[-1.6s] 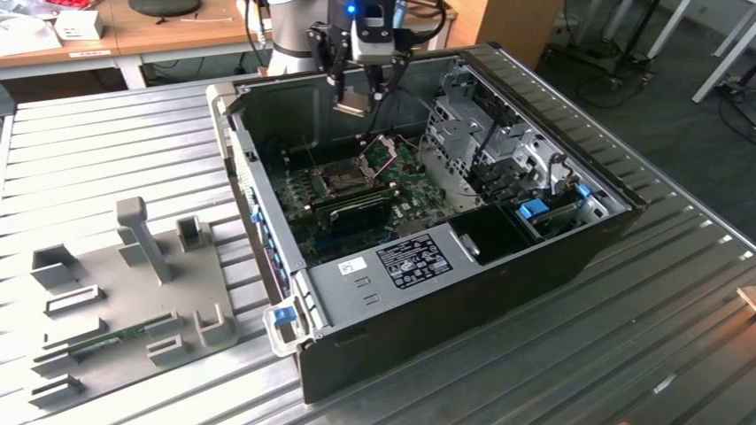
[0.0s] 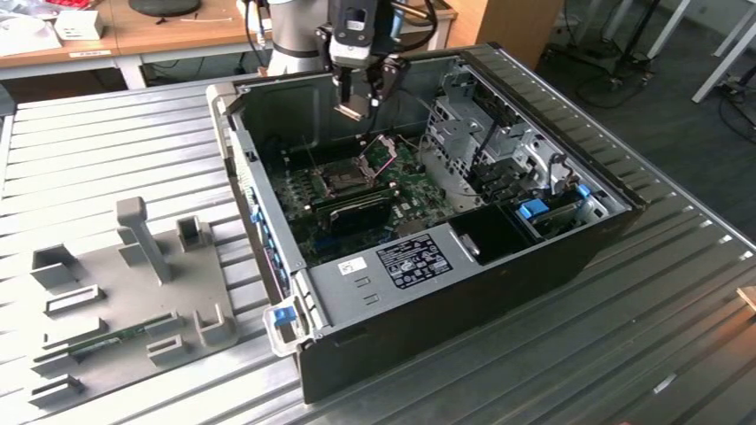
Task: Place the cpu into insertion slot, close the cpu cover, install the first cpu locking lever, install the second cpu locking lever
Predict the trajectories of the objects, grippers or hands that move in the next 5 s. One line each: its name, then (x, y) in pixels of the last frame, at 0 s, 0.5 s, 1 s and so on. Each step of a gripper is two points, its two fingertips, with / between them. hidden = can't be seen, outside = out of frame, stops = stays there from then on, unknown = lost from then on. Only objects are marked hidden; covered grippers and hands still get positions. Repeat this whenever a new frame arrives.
silver CPU chip: (353, 109) (353, 109) (353, 110) (353, 110) (353, 111) (353, 112) (352, 115) (350, 119) (349, 122) stops
gripper: (370, 118)/(347, 105) (370, 119)/(349, 105) (370, 121)/(351, 105) (369, 122)/(353, 106) (368, 124)/(355, 107) (368, 124)/(356, 107) (365, 126)/(352, 109) (363, 131)/(350, 113) (361, 136)/(349, 118) stops

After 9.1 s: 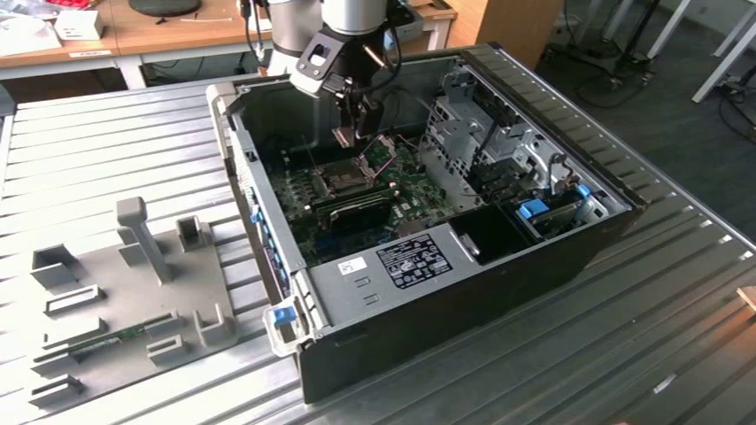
silver CPU chip: (345, 137) (345, 138) (345, 139) (345, 141) (345, 144) (345, 147) (345, 150) (345, 153) (344, 156) stops
gripper: (360, 147)/(349, 129) (360, 148)/(349, 130) (360, 148)/(349, 131) (360, 150)/(349, 133) (360, 154)/(349, 136) (359, 157)/(349, 139) (359, 160)/(348, 143) (359, 163)/(348, 145) (359, 166)/(348, 148) stops

